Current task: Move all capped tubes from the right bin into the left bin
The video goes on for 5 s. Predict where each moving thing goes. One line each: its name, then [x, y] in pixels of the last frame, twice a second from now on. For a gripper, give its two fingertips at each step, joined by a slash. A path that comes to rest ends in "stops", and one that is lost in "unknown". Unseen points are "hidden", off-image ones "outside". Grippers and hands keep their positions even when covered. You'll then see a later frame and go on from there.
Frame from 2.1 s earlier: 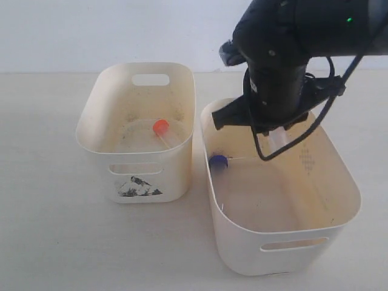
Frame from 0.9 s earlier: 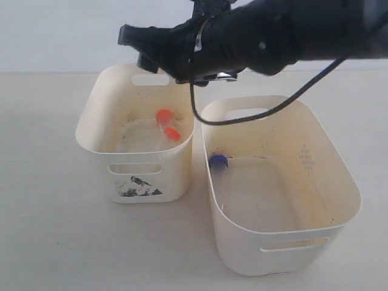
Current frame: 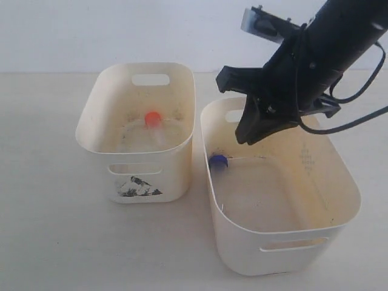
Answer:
orange-capped tube with white swab: [156, 130] [167, 129] [164, 129] [162, 130] [162, 130] [162, 129] stops
robot's right gripper: [237, 136]/[245, 137] [220, 176]/[245, 181] [219, 188]/[243, 193] [219, 193]/[243, 197] [219, 187]/[242, 191] [218, 191]/[241, 196] [218, 191]/[241, 196] [218, 191]/[241, 196] [222, 189]/[236, 192] [223, 184]/[238, 188] [224, 162]/[239, 165]

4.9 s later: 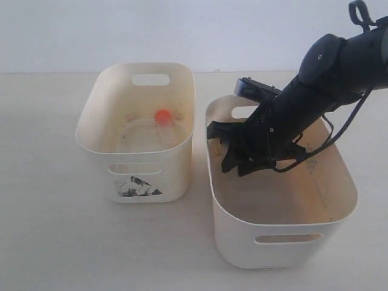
blue-capped clear tube: hidden [234, 120] [187, 65] [149, 91] [132, 141] [154, 155] [159, 156] stops
robot's right gripper: [224, 166]/[239, 170] [226, 121]/[242, 125] [177, 58]/[194, 68] [138, 99]/[156, 105] [124, 108]/[160, 119] [131, 67]/[131, 67] [138, 5]/[139, 5] [139, 2]/[139, 2] outside outside outside

